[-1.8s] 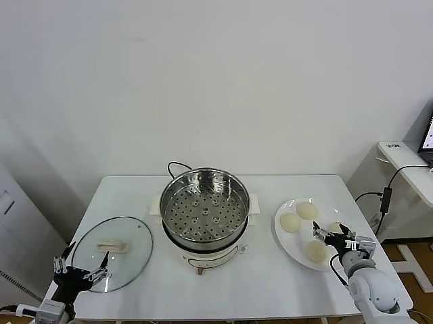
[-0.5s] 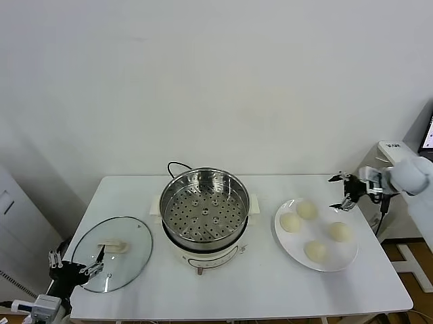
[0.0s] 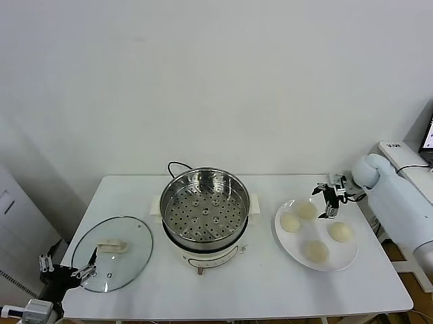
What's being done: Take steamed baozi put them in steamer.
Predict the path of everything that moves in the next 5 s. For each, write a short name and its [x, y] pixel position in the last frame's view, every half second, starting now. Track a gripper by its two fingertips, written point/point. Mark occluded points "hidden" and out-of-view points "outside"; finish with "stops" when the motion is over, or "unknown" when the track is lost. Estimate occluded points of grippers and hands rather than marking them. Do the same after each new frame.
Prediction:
white baozi: [306, 211] [306, 211] [307, 203] [297, 188] [243, 159] [218, 182] [206, 193] stops
robot's left gripper: [62, 240]/[96, 247] [59, 241]/[93, 249] [59, 242]/[93, 250] [52, 242]/[87, 249] [49, 239]/[85, 247] [45, 239]/[82, 247] [44, 240]/[81, 247] [45, 241]/[82, 248] [49, 239]/[85, 246] [48, 240]/[85, 248] [44, 243]/[82, 251]
robot's right gripper: [312, 197]/[317, 219] [308, 200]/[312, 221] [308, 203]/[310, 215] [291, 171]/[294, 179] [227, 161]/[234, 167] [204, 186]/[214, 189] [196, 193]/[214, 196] [199, 166]/[221, 177] [262, 159]/[274, 179] [288, 194]/[296, 214] [290, 209]/[297, 229]

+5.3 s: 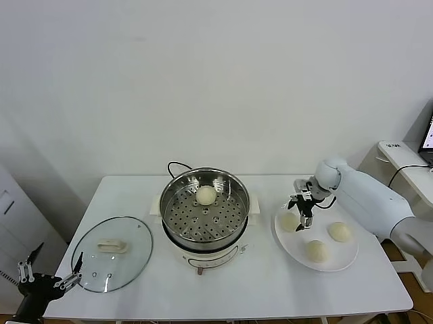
white baozi: [290, 222] [290, 221] [284, 200] [236, 191] [203, 190] [192, 201] [181, 211] stops
white baozi: [317, 251] [317, 251] [317, 251] [317, 251] [317, 251] [317, 251] [317, 251] [317, 251] [317, 251] [317, 251] [315, 242]
robot's left gripper: [44, 244]/[82, 252] [44, 244]/[82, 252] [45, 241]/[83, 249] [45, 238]/[83, 245] [46, 238]/[85, 245] [46, 239]/[84, 246] [46, 237]/[85, 243] [54, 232]/[91, 239] [61, 232]/[98, 240] [60, 236]/[97, 244] [59, 236]/[95, 244]
robot's right gripper: [290, 211]/[295, 231] [290, 215]/[293, 227] [278, 186]/[281, 197] [231, 171]/[233, 183] [189, 196]/[190, 209] [185, 203]/[184, 219] [194, 182]/[194, 205] [268, 170]/[274, 192] [308, 213]/[318, 236] [313, 236]/[324, 259] [313, 243]/[320, 258]

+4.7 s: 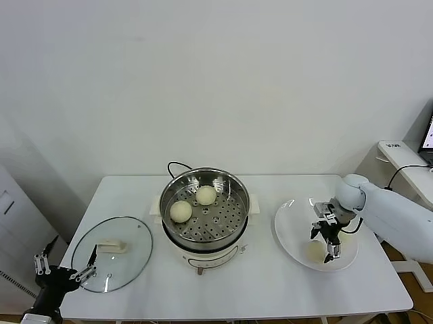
white baozi: [317, 251] [314, 235] [280, 196] [230, 194] [209, 215] [206, 227] stops
white baozi: [340, 232] [340, 232] [340, 232] [340, 232] [340, 232] [340, 232] [340, 232] [340, 232] [340, 232] [340, 232] [334, 221]
robot's left gripper: [59, 236]/[96, 244] [56, 236]/[93, 243] [54, 236]/[92, 243] [45, 238]/[84, 244] [43, 238]/[82, 244] [45, 237]/[84, 243] [50, 233]/[88, 240] [59, 230]/[96, 237] [62, 233]/[99, 241] stops
robot's right gripper: [312, 240]/[322, 262] [312, 237]/[318, 249] [272, 177]/[278, 188] [209, 194]/[221, 200] [198, 229]/[212, 229] [191, 222]/[218, 222] [245, 165]/[263, 182] [318, 179]/[329, 199] [335, 211]/[344, 233] [336, 220]/[344, 242] [336, 223]/[340, 233]

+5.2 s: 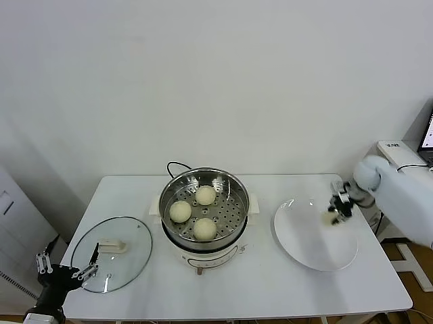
white baozi: [332, 217] [272, 198] [225, 188] [228, 206] [231, 209] stops
robot's left gripper: [61, 235]/[98, 243] [58, 233]/[96, 240] [58, 234]/[96, 240] [57, 234]/[95, 240] [57, 234]/[95, 240] [58, 233]/[96, 239] [62, 230]/[100, 237] [63, 229]/[100, 236] [69, 229]/[100, 242] [96, 241]/[111, 257] [101, 237]/[109, 254]
robot's right gripper: [324, 208]/[327, 217] [261, 168]/[262, 176] [220, 190]/[221, 198] [229, 203]/[230, 212] [230, 195]/[231, 215] [216, 150]/[207, 170] [268, 136]/[247, 142] [302, 194]/[279, 194] [318, 225]/[293, 223] [329, 235]/[303, 232] [335, 240]/[308, 237]

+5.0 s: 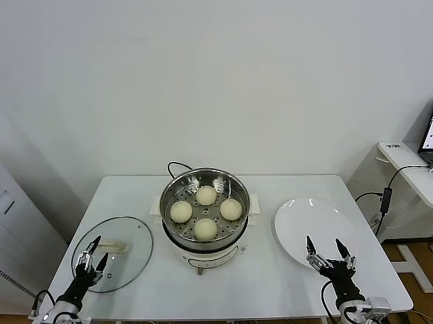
glass lid with cream handle: [112, 254] [112, 254] [112, 252] [98, 238] [118, 208] [179, 202] [206, 204] stops
robot's left gripper: [101, 237]/[109, 254] [105, 226]/[111, 242] [111, 223]/[114, 232] [97, 217]/[98, 219] [106, 182]/[107, 184] [172, 177]/[173, 179] [201, 178]/[202, 179] [202, 179]/[203, 180] [198, 176]/[199, 182] [189, 174]/[198, 192] [158, 183]/[177, 203]
robot's right gripper: [335, 240]/[308, 237] [339, 244]/[311, 240] [340, 245]/[312, 242] [338, 246]/[311, 243] [339, 249]/[312, 248] [344, 255]/[316, 253] [346, 258]/[318, 256] [347, 259]/[318, 257] [346, 258]/[317, 256] [343, 258]/[315, 257] [336, 245]/[308, 244]

